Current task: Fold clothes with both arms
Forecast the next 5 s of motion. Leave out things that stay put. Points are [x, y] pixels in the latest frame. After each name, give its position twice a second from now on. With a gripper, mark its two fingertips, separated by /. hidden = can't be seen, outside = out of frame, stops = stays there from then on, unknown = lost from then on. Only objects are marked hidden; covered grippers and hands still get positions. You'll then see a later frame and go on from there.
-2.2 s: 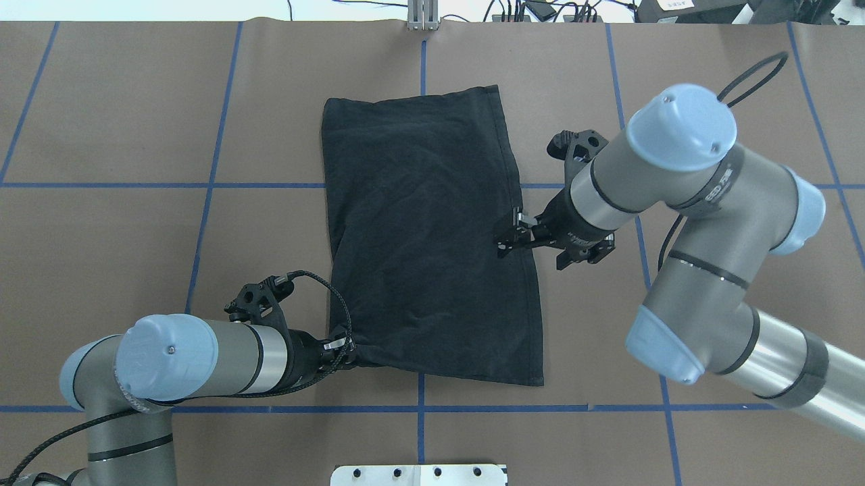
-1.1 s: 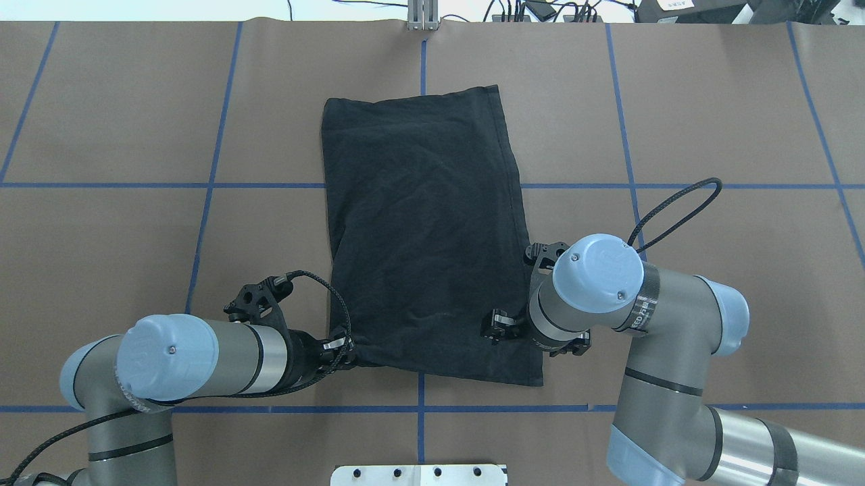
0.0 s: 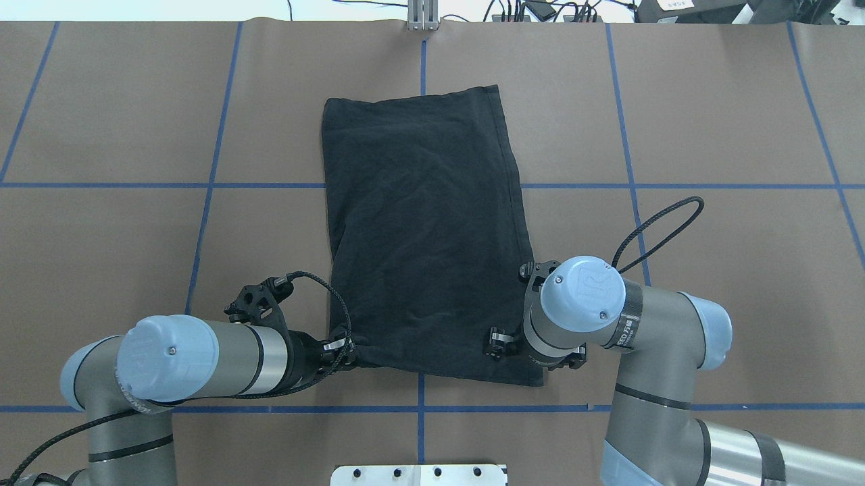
black T-shirt: [430, 238] [430, 238] [430, 238] [430, 238] [430, 238] [430, 238] [433, 246] [435, 254] [437, 254] [437, 233] [435, 202]
robot's left gripper: [351, 361]/[352, 361] [351, 362]/[352, 361] [351, 362]/[353, 361] [352, 361]/[353, 361] [352, 361]/[353, 360] [352, 360]/[354, 359] [348, 362]/[349, 361] [347, 370]/[349, 370] [357, 372]/[358, 372] [358, 304]/[359, 303] [383, 185]/[385, 184]
robot's right gripper: [499, 356]/[549, 364] [503, 359]/[545, 366] [506, 360]/[541, 366] [507, 361]/[538, 366] [520, 362]/[521, 362] [514, 358]/[514, 358] [531, 385]/[531, 385] [541, 401]/[541, 401] [542, 383]/[543, 383] [553, 327]/[554, 327] [537, 225]/[537, 226]

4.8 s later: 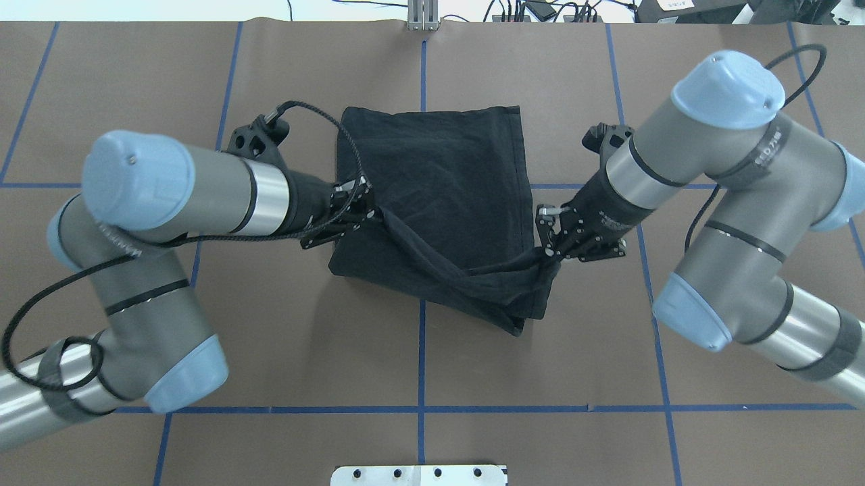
black T-shirt: [437, 208] [433, 190] [430, 172] [428, 160] stops
robot's left gripper: [374, 221]/[375, 220] [374, 129]/[375, 128] [359, 99]/[360, 98] [342, 89]/[343, 88] [357, 86]/[358, 85] [359, 90]/[367, 81] [326, 78]/[357, 42] [275, 83]/[308, 51] [126, 90]/[167, 74] outside/[32, 100] outside
robot's right gripper: [546, 264]/[546, 264] [528, 160]/[528, 161] [522, 102]/[522, 102] [524, 91]/[525, 91] [516, 90]/[516, 91] [508, 93]/[513, 95] [503, 79]/[540, 95] [489, 91]/[533, 101] [554, 57]/[601, 61] [707, 80]/[756, 70] [821, 102]/outside

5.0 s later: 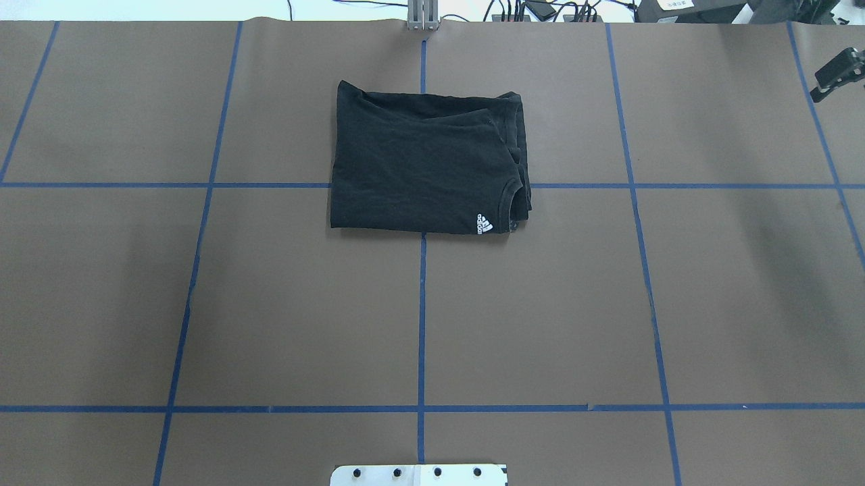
robot's right gripper: [815, 100]/[864, 94] outside outside outside outside outside outside outside outside stops

